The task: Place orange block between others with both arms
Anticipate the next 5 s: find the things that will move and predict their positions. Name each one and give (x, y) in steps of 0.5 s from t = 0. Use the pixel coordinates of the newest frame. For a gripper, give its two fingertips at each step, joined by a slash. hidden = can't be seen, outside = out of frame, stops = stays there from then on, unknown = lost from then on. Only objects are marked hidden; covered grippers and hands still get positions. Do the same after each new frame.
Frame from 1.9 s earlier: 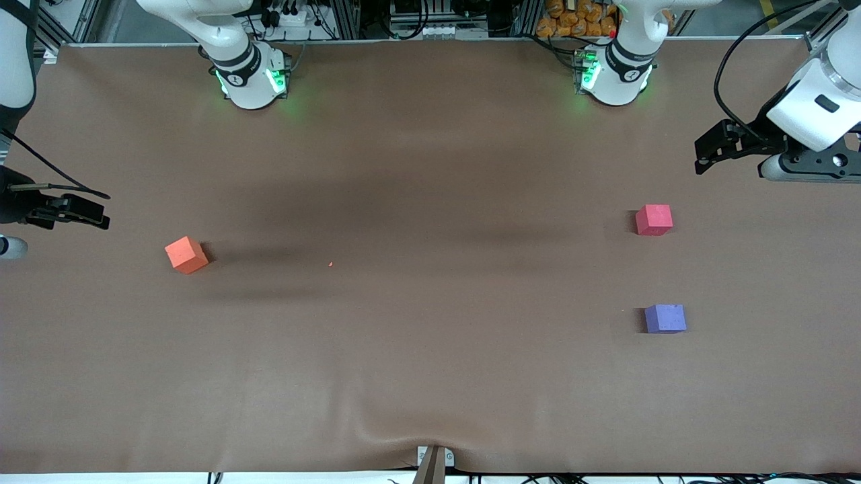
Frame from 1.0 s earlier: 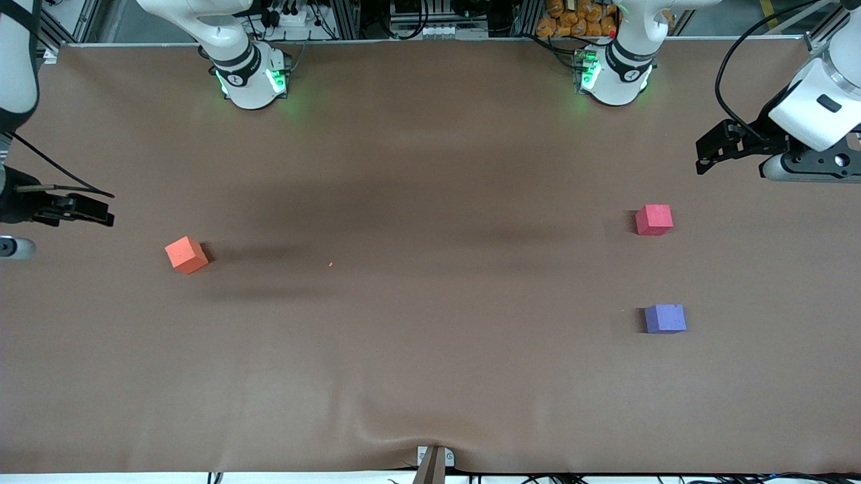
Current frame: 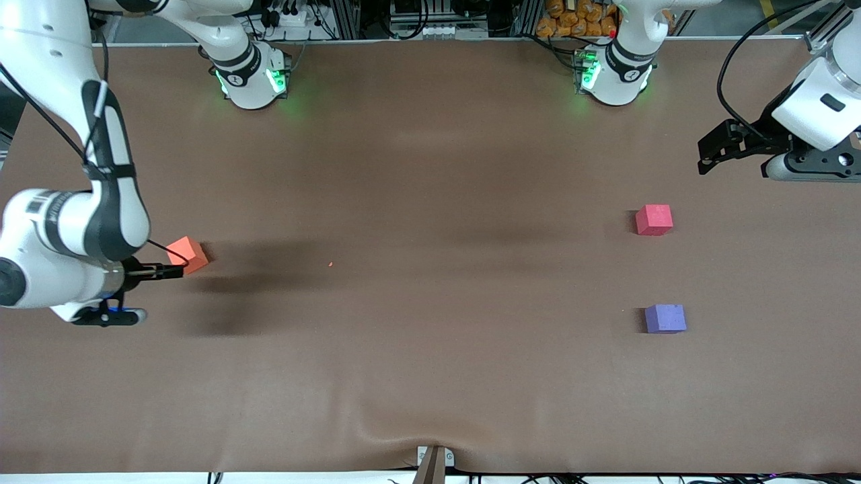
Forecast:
orange block: (187, 254) (187, 254) (188, 255) (190, 255) (191, 257) (209, 259) (228, 260) (246, 262) (320, 243) (376, 229) (407, 222)
robot's right gripper: (141, 270)/(180, 270) (157, 277)/(193, 269) (166, 271)/(197, 257) (168, 267)/(199, 252) (171, 267)/(199, 252) (178, 266)/(195, 256) (185, 281)/(202, 272) (240, 270)/(257, 266) (314, 249)/(331, 249) (367, 234)/(384, 235) (403, 227)/(420, 230)

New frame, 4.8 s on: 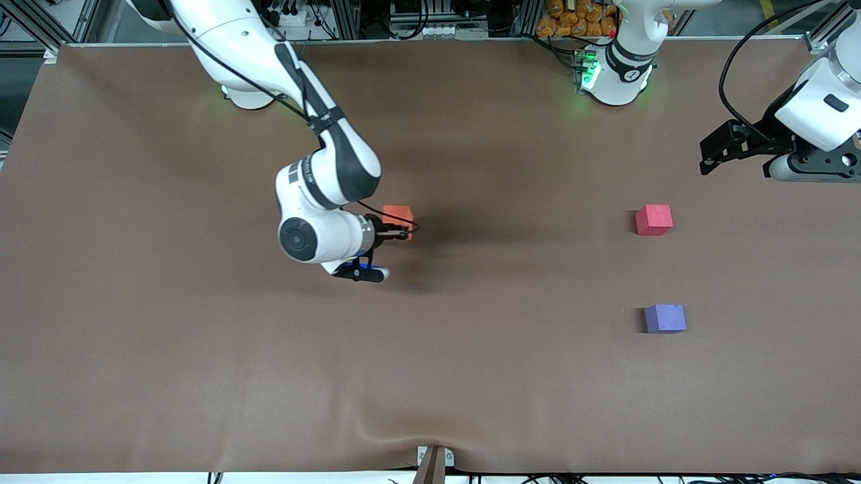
orange block: (397, 222) (429, 223) (440, 227) stops
robot's left gripper: (704, 171)/(762, 172) (704, 170)/(762, 172) (719, 173)/(776, 173) (716, 173)/(774, 173) (715, 173)/(772, 173) (715, 173)/(773, 173) (716, 173)/(774, 173) (714, 173)/(772, 173) (710, 175)/(767, 176) (678, 198)/(731, 200) (600, 207)/(648, 212)
robot's right gripper: (389, 227)/(406, 229) (421, 227)/(439, 229) (430, 227)/(450, 230) (423, 228)/(456, 234) (399, 242)/(431, 251) (326, 242)/(361, 252) (214, 220)/(255, 226) (112, 224)/(159, 222) (85, 226)/(132, 224) (53, 239)/(102, 236) (53, 245)/(103, 242)

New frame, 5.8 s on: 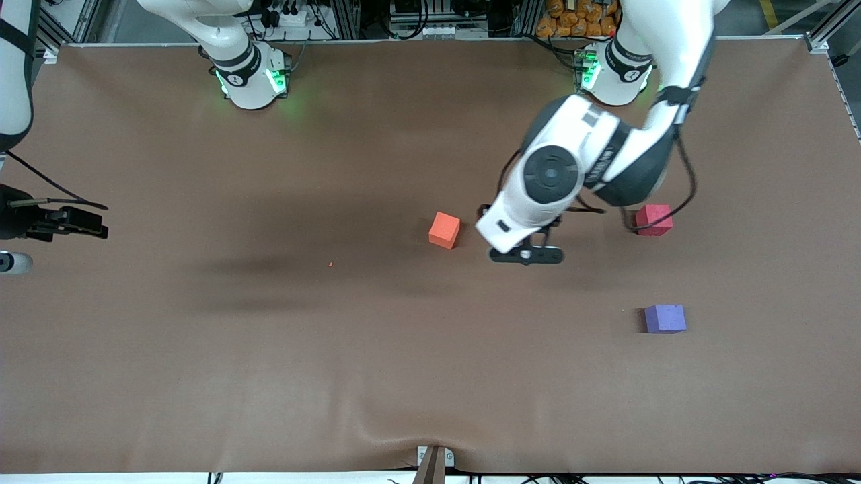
robot's left gripper: (493, 222)/(536, 223) (436, 215)/(475, 216) (423, 210)/(459, 218) (419, 217)/(454, 227) (428, 220)/(461, 230) (431, 220)/(463, 228) (436, 225)/(456, 228) (462, 257)/(483, 255) (525, 273)/(547, 267) (591, 276)/(612, 269) (628, 263)/(649, 256)

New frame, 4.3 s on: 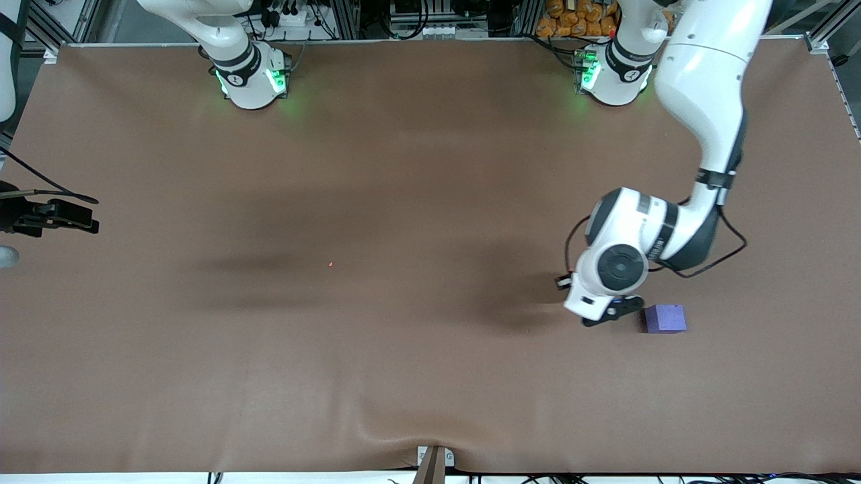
robot's left gripper: (572, 279)/(592, 271) (616, 268)/(637, 261) (645, 258)/(666, 252) (651, 257)/(672, 253) (651, 262)/(671, 258) (646, 263)/(666, 259) (644, 264)/(666, 260) (642, 276)/(679, 270) (666, 270)/(710, 262) (695, 231)/(746, 225) (734, 182)/(790, 179)

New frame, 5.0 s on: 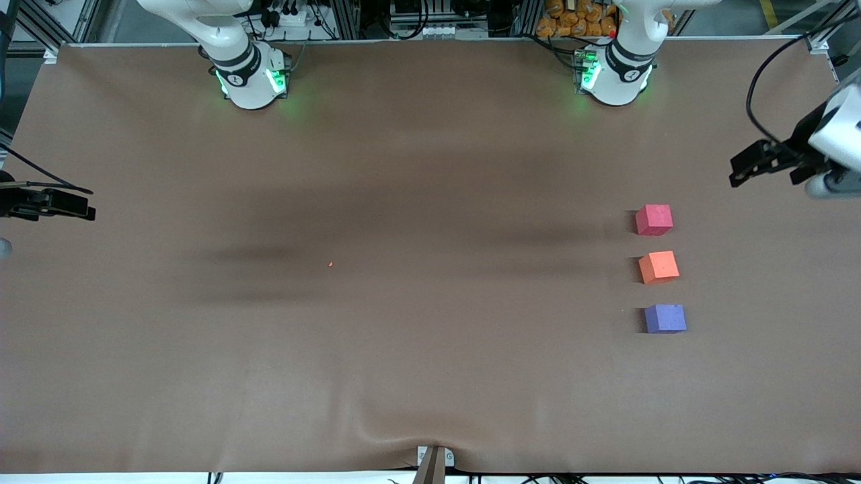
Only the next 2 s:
robot's left gripper: (734, 183)/(790, 180) (743, 145)/(803, 145) (738, 131)/(798, 133) (725, 131)/(785, 134) (725, 133)/(784, 136)

